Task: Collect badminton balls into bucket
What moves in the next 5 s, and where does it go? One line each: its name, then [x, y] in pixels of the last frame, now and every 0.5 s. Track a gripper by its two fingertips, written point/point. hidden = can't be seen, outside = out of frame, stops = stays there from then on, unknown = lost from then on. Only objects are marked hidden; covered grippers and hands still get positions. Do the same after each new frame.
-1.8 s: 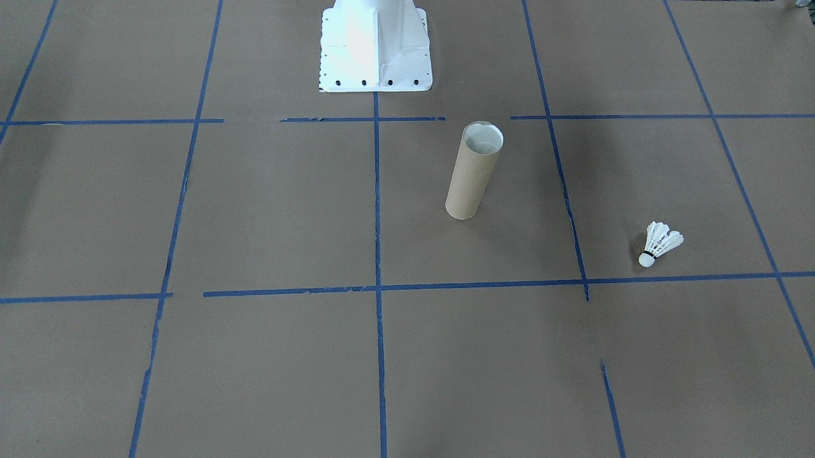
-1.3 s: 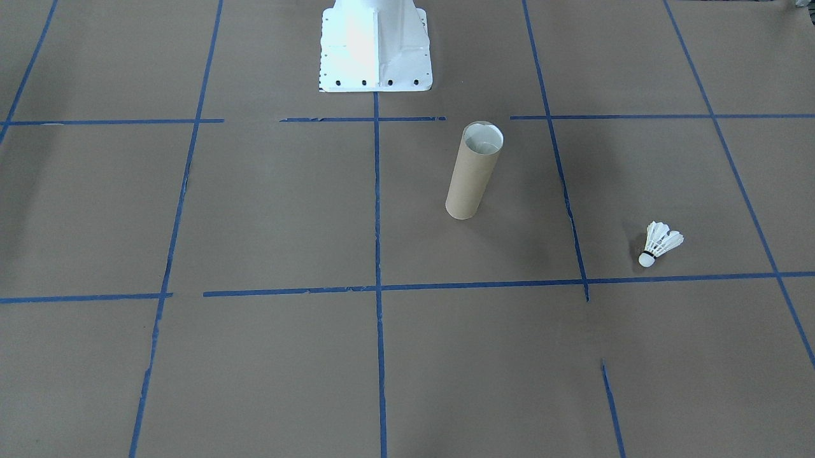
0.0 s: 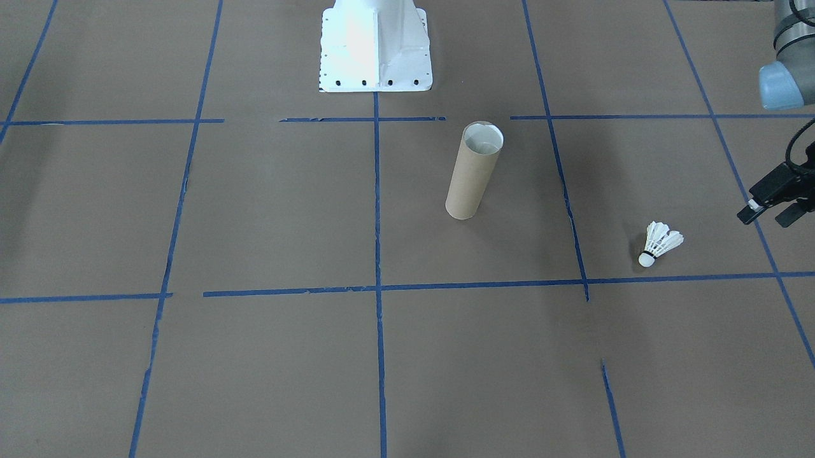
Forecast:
white badminton shuttlecock: [658, 243] [658, 243] [658, 243] [658, 243] [658, 243] [654, 239] [649, 235] [646, 211] [643, 172] [641, 132] [608, 103]
black robot gripper: [742, 218]/[750, 207] [717, 222]/[724, 212] [693, 226]/[698, 217] [669, 230]/[674, 223] [652, 237]/[658, 229] [648, 235]/[654, 227] [645, 232]/[649, 226] [640, 210]/[644, 203] [635, 170]/[640, 163] [629, 131]/[635, 122] [594, 101]/[601, 93]

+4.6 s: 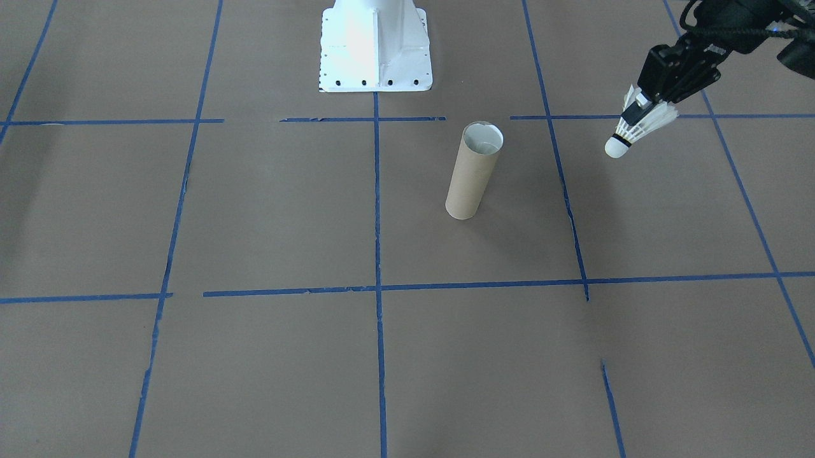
white badminton shuttlecock: [641, 121] [596, 97] [552, 73] [526, 68] [519, 85] [513, 101] [508, 112] [503, 112] [499, 112] [486, 131] [483, 137]
black robot gripper: [628, 120]/[634, 111] [581, 94]/[588, 86] [535, 69]/[542, 61] [508, 64]/[516, 57] [503, 80]/[511, 74] [497, 97]/[506, 91] [493, 107]/[502, 102] [490, 108]/[498, 104] [487, 109]/[495, 105] [474, 107]/[492, 111] [464, 109]/[505, 122]

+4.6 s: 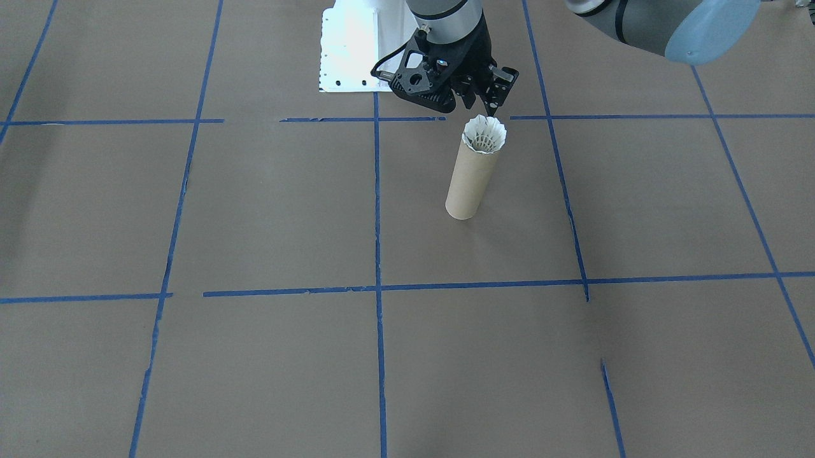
black robot gripper: [470, 106]/[492, 113] [462, 110]/[511, 126] [520, 131]/[569, 145] [624, 164]/[656, 169] [728, 196]/[742, 193] outside outside outside outside outside outside

